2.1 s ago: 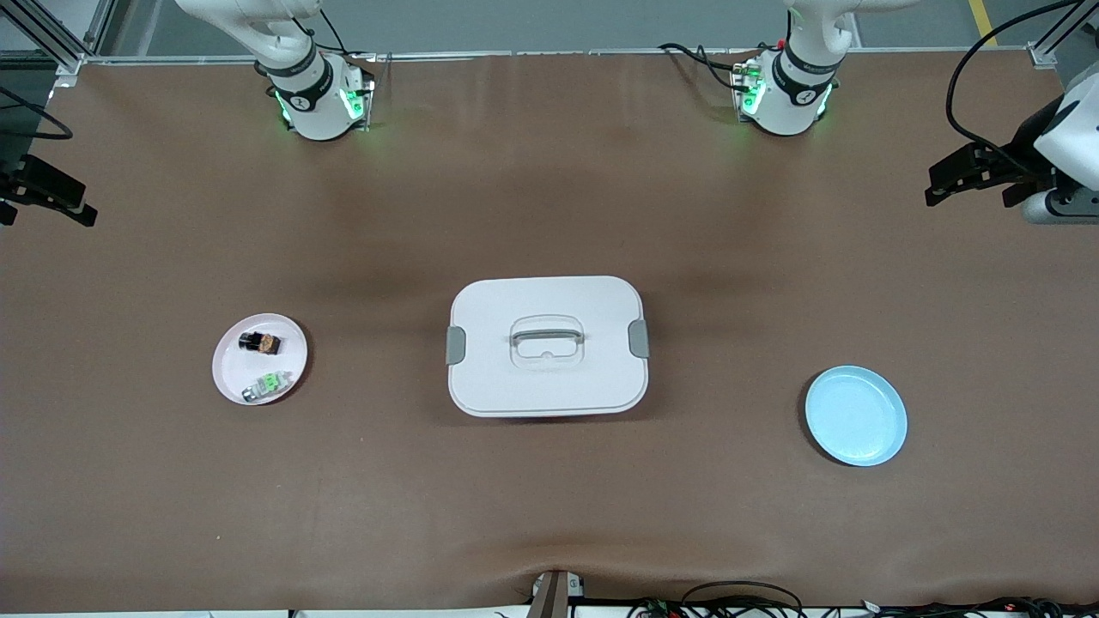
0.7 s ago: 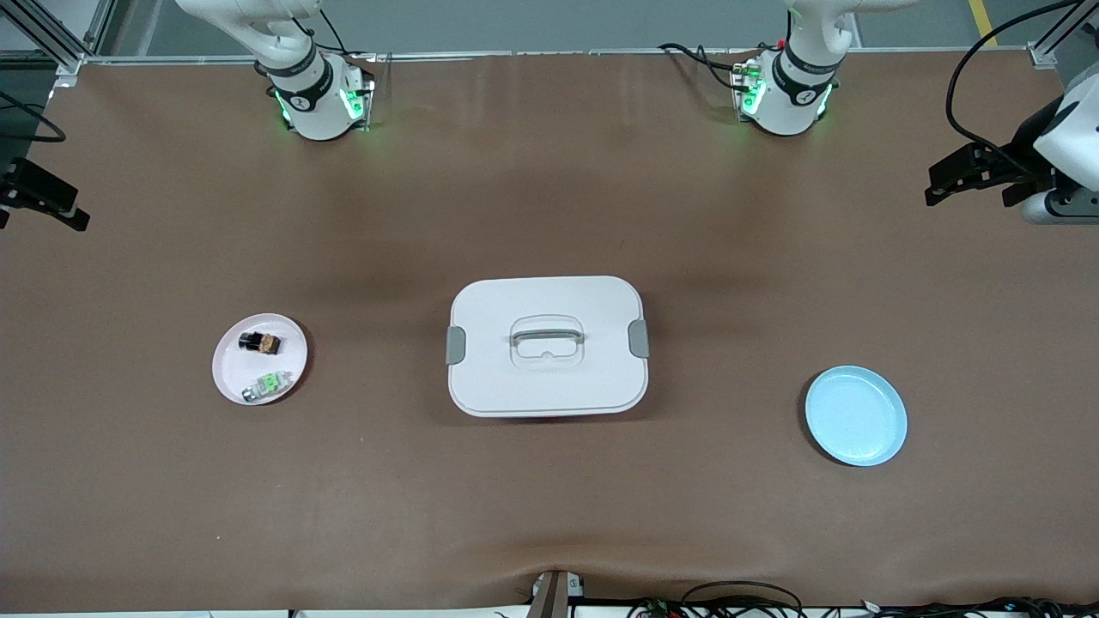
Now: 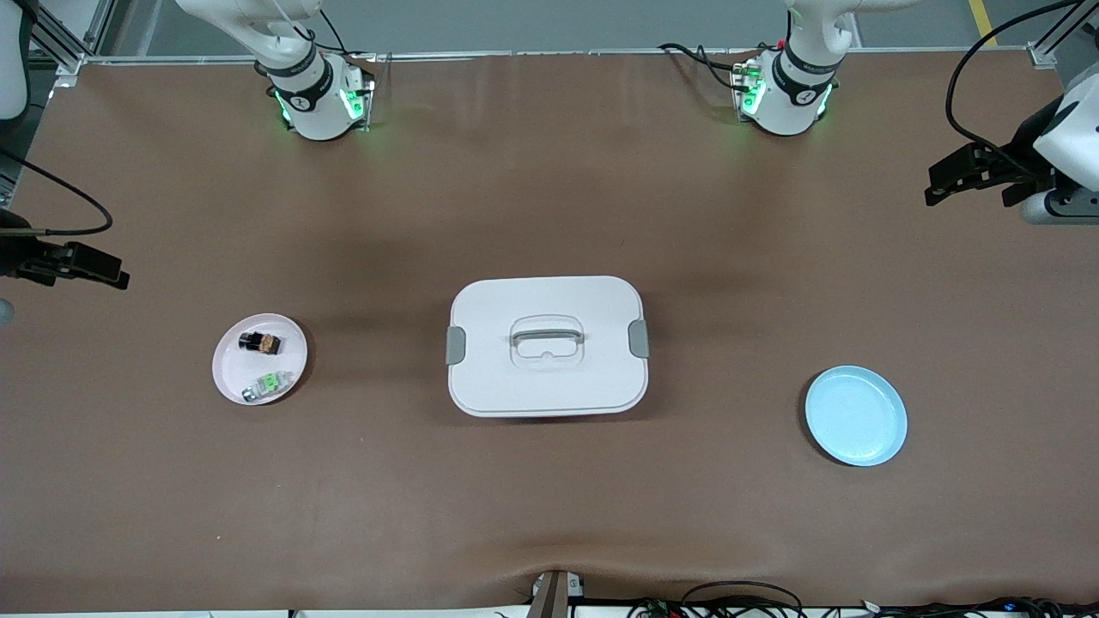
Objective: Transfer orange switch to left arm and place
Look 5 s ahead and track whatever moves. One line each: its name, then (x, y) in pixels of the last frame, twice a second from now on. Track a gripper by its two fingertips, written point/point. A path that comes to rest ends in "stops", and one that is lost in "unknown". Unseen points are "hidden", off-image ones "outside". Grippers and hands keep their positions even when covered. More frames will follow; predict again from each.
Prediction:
robot's right gripper: (56, 279)/(123, 283) (91, 306)/(153, 309) (120, 338)/(177, 341) (167, 351)/(218, 354) (206, 343)/(251, 346) (214, 340)/(259, 343) (222, 337)/(266, 340) (228, 337)/(272, 340) (232, 339)/(275, 342) (235, 339)/(275, 342) (241, 340)/(273, 342)

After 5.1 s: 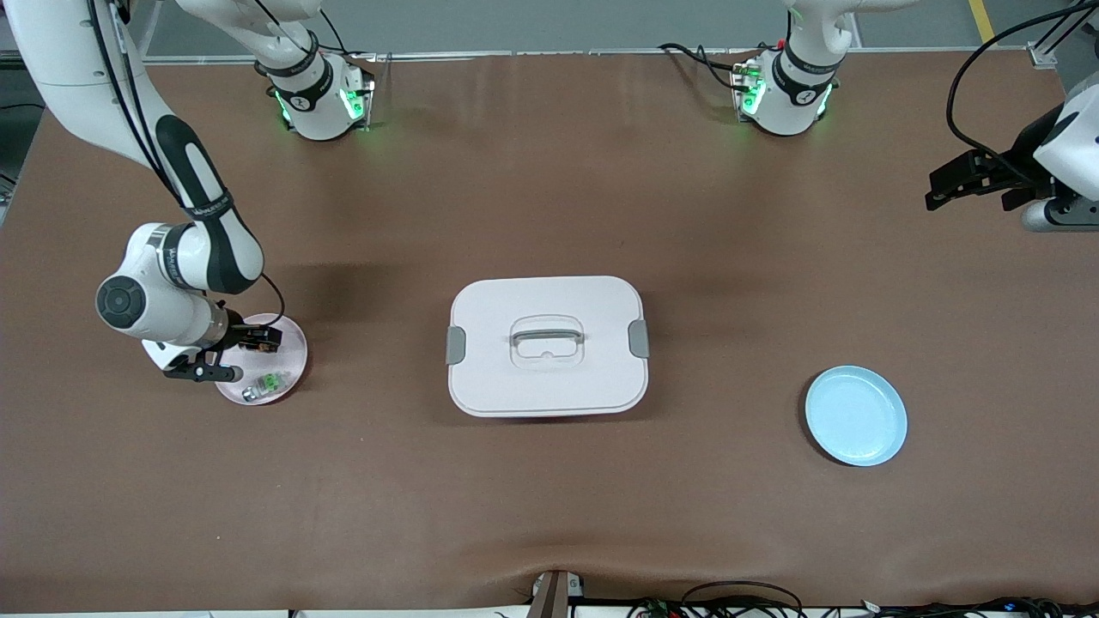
orange and black switch: (259, 343) (253, 336) (303, 312) (365, 286) (423, 264) (472, 256) (512, 252) (522, 256) (525, 259) stops
robot's left gripper: (930, 204)/(1000, 205) (900, 172)/(964, 181) (833, 135)/(877, 157) (732, 161)/(774, 180) (652, 199)/(694, 210) (593, 230)/(634, 235) (540, 246)/(580, 247) (527, 256)/(568, 256) (511, 246)/(553, 249) (507, 250)/(541, 252) (511, 253)/(527, 254)
robot's right gripper: (242, 339)/(274, 341) (237, 323)/(267, 331) (267, 299)/(292, 319) (359, 264)/(381, 298) (419, 234)/(439, 275) (465, 214)/(482, 258) (512, 223)/(526, 269) (519, 224)/(532, 271) (526, 220)/(537, 269) stops

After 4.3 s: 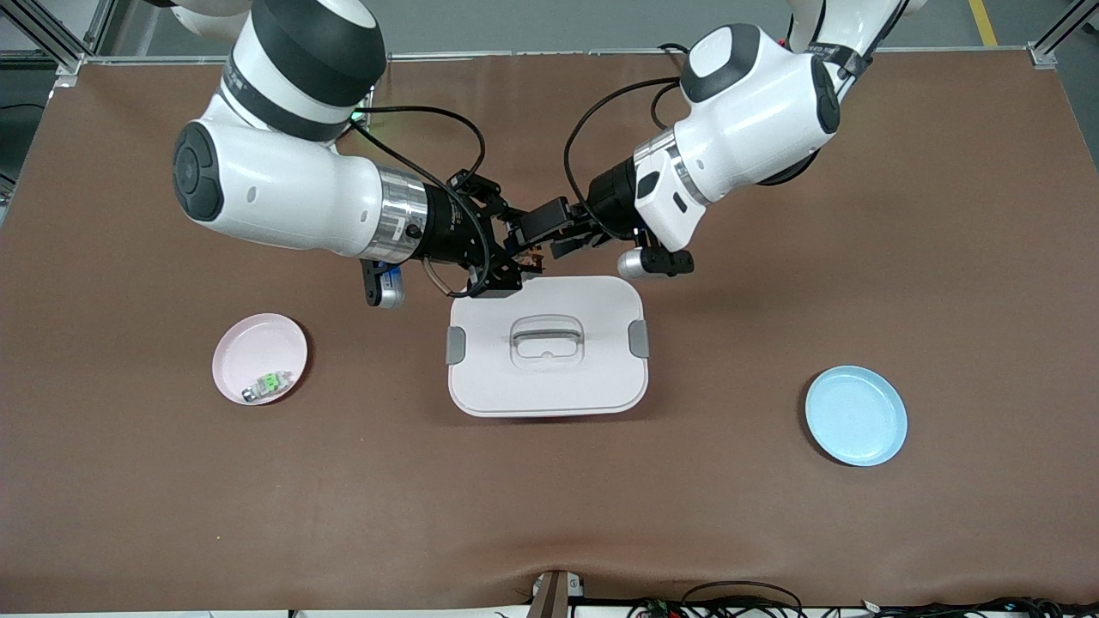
orange and black switch: (527, 261) (529, 264) (531, 268) (543, 267) (587, 255) (698, 232) (821, 246) (944, 260) (982, 284) (976, 313) (948, 341)
robot's left gripper: (508, 248)/(550, 251) (511, 252)/(527, 254) (513, 255)/(529, 256) (515, 258)/(531, 259) (570, 243)/(588, 245) (675, 205)/(695, 207) (817, 210)/(839, 211) (942, 243)/(965, 237) (976, 293)/(989, 278) (980, 333)/(984, 314) (954, 359)/(954, 340)
robot's right gripper: (527, 221)/(538, 270) (531, 226)/(542, 275) (530, 224)/(542, 286) (503, 235)/(519, 300) (386, 253)/(416, 306) (274, 272)/(317, 304) (145, 295)/(203, 298) (113, 291)/(175, 291) (88, 275)/(156, 275) (70, 272)/(142, 274) (22, 265)/(97, 262)

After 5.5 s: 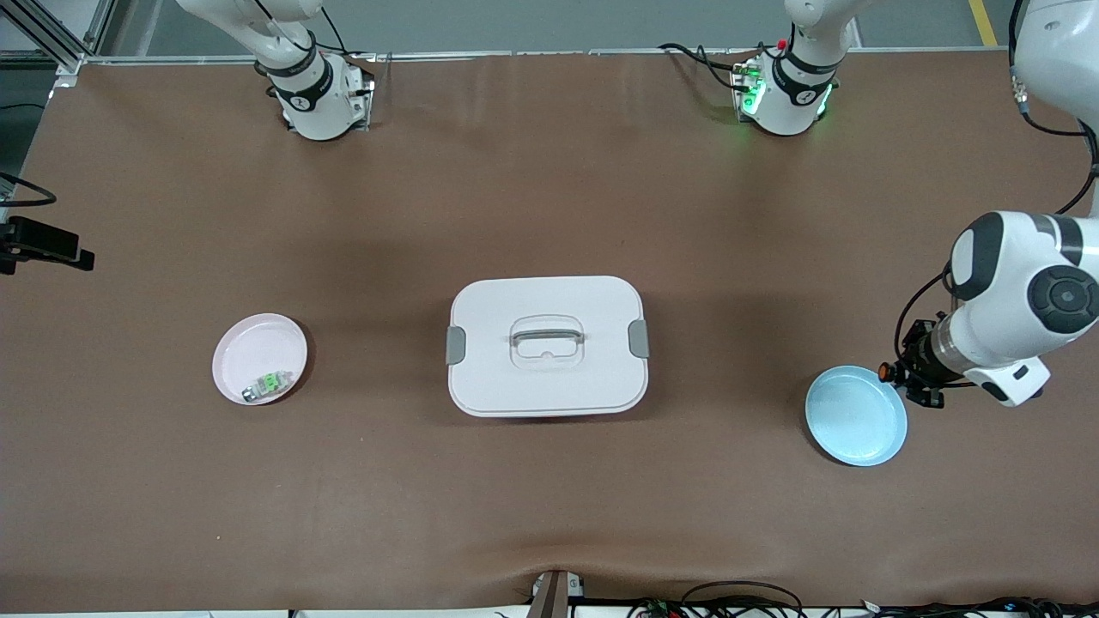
orange and black switch: (895, 373) (872, 393) (862, 398) (857, 403) stops
robot's left gripper: (900, 387)/(899, 368) (877, 406)/(875, 388) (865, 410)/(865, 393) (858, 414)/(857, 397) (859, 416)/(858, 399) (864, 428)/(862, 389) (862, 432)/(860, 386) (865, 434)/(863, 388) (856, 433)/(859, 388) (848, 424)/(864, 383) (842, 398)/(878, 375)
robot's right gripper: (18, 266)/(90, 262) (31, 256)/(102, 249) (25, 257)/(98, 247) (4, 246)/(79, 237) (13, 237)/(87, 228) (18, 224)/(91, 215) (25, 217)/(96, 213) stops

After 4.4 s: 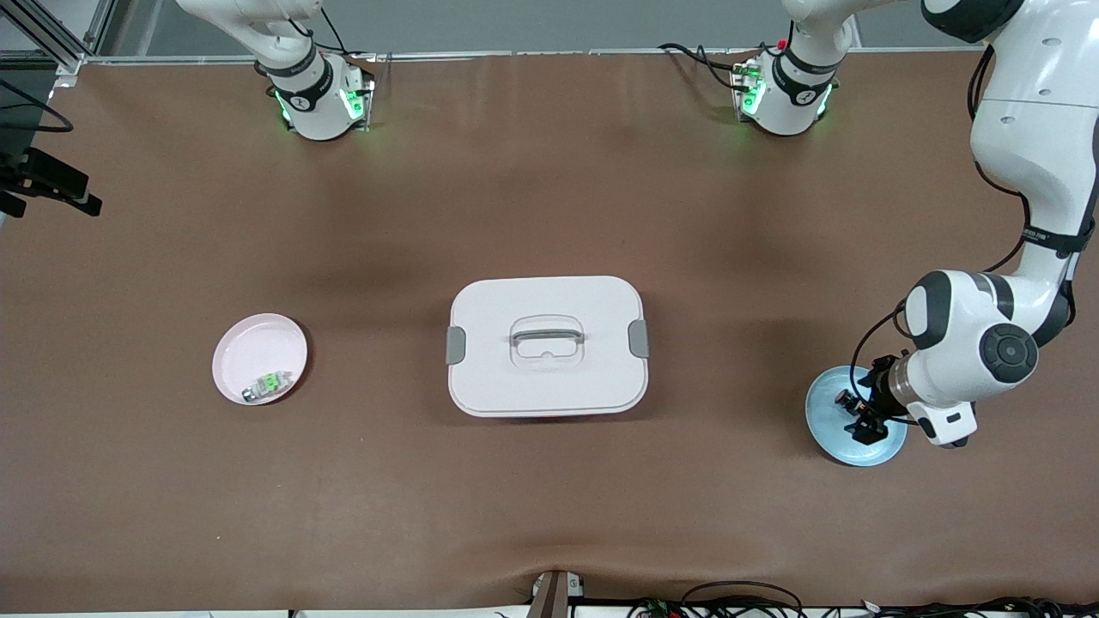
robot's left gripper: (850, 428)/(862, 386) (842, 404)/(874, 376) (844, 387)/(888, 375) (873, 359)/(924, 352) (909, 308)/(969, 300) (917, 270)/(982, 264) (924, 269)/(989, 264) (923, 280)/(988, 276) (922, 282)/(987, 279) (928, 282)/(994, 278) (955, 238)/(1027, 234)

